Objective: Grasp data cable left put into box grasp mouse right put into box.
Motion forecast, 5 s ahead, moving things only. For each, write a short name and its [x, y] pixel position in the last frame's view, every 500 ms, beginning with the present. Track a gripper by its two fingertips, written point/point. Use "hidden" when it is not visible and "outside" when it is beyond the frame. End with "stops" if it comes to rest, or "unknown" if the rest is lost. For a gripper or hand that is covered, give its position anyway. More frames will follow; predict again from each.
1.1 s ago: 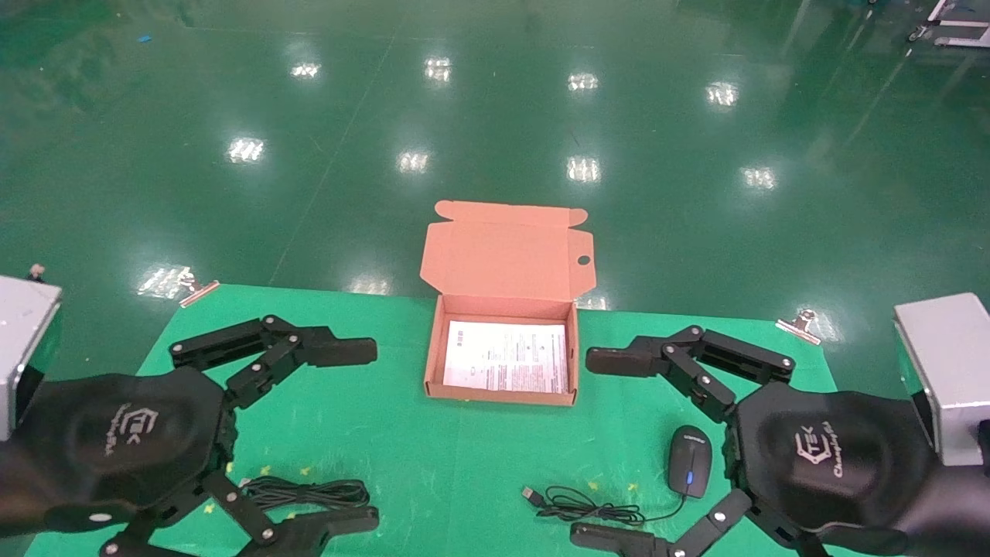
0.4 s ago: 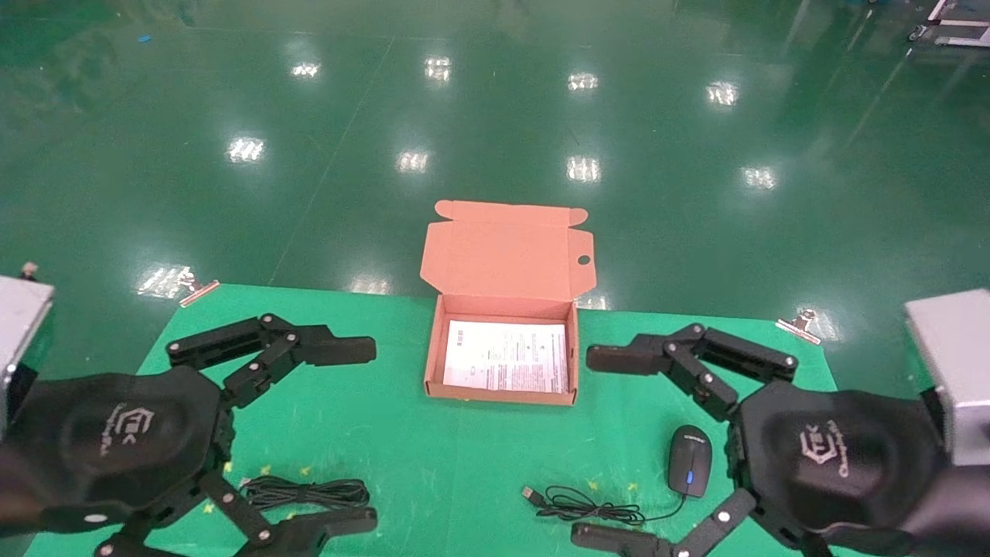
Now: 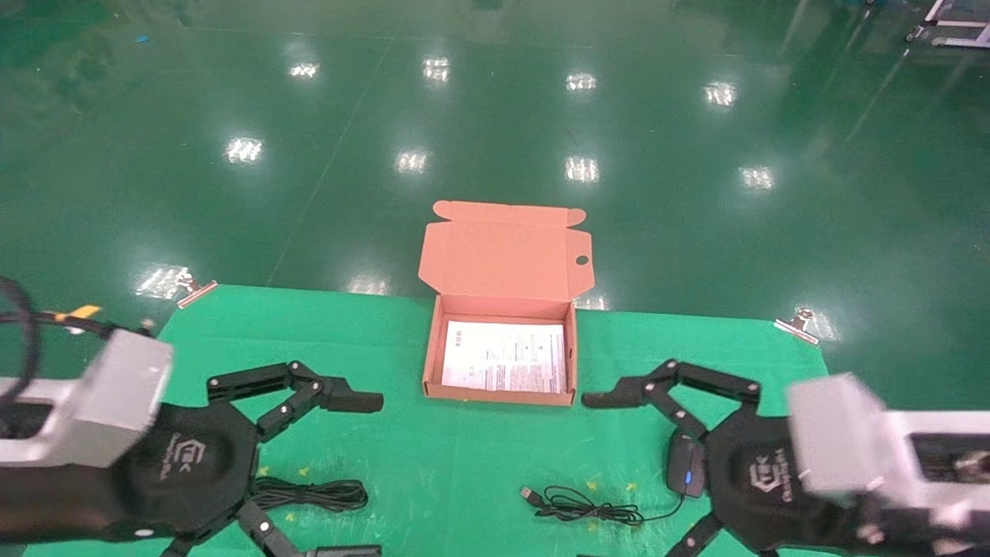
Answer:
coiled black data cable: [303, 494] [303, 494] [303, 494] [303, 494] [303, 494] [303, 493] [305, 492] [306, 491] [304, 486] [320, 347] [337, 193]
black wired mouse: [688, 461] [688, 461] [688, 461] [688, 461] [688, 461] [688, 461] [688, 461] [688, 461] [687, 459] [651, 325] [591, 189]
robot's left gripper: [370, 544]/[376, 427] [322, 545]/[341, 459] [291, 535]/[314, 464] [292, 534]/[304, 469] [288, 530]/[293, 468] [289, 529]/[293, 470] [292, 524]/[295, 474] [296, 513]/[297, 487] [297, 494]/[298, 485] [299, 355]/[299, 347] [325, 210]/[324, 203]
robot's right gripper: [600, 546]/[598, 428] [653, 543]/[621, 459] [677, 521]/[641, 456] [643, 530]/[619, 466] [608, 536]/[591, 474] [602, 528]/[588, 468] [600, 524]/[588, 474] [595, 513]/[588, 486] [598, 490]/[596, 482] [648, 323]/[649, 318] [577, 117]/[578, 110]

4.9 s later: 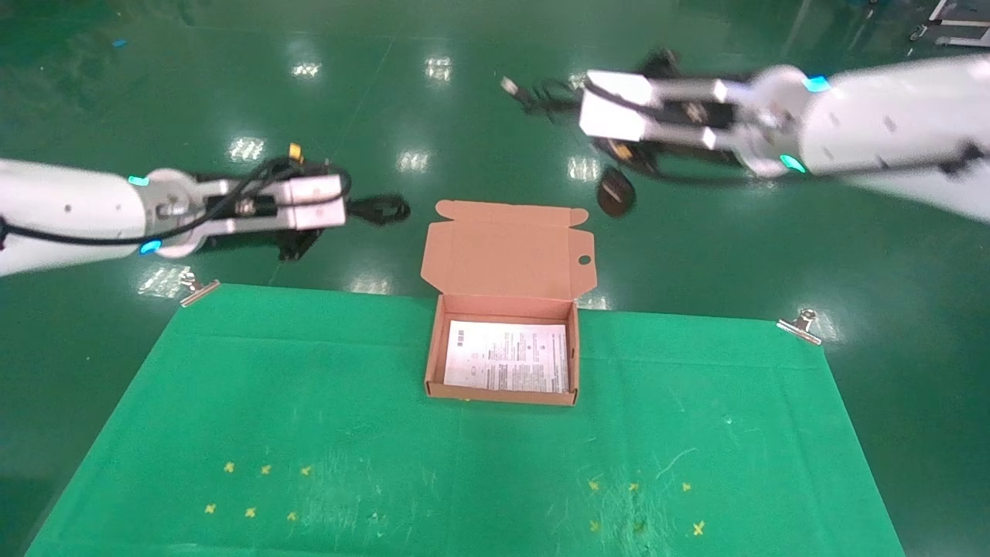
coiled black data cable: [337, 210] [336, 125] [320, 139] [276, 189] [259, 209] [260, 209] [266, 212] [329, 240] [425, 283] [484, 313] [504, 335]
black wired mouse: [616, 192] [493, 176] [521, 186] [509, 259] [496, 314] [481, 358] [482, 370] [487, 372] stops
robot's left gripper: [321, 235]/[320, 227] [323, 147]/[322, 140] [308, 151]/[306, 144] [266, 203]/[264, 196] [247, 220]/[246, 214] [247, 221]/[245, 214] [249, 222]/[248, 216] [312, 249]/[311, 243] [420, 289]/[420, 283] [476, 323]/[476, 317] [486, 331]/[486, 324]
robot's right gripper: [603, 148]/[604, 142] [501, 64]/[502, 57] [484, 83]/[485, 76] [478, 178]/[479, 172] [463, 251]/[463, 245] [480, 300]/[482, 295] [496, 317]/[498, 311] [519, 309]/[524, 291] [614, 291]/[628, 251] [657, 309]/[680, 254] [663, 313]/[687, 256]

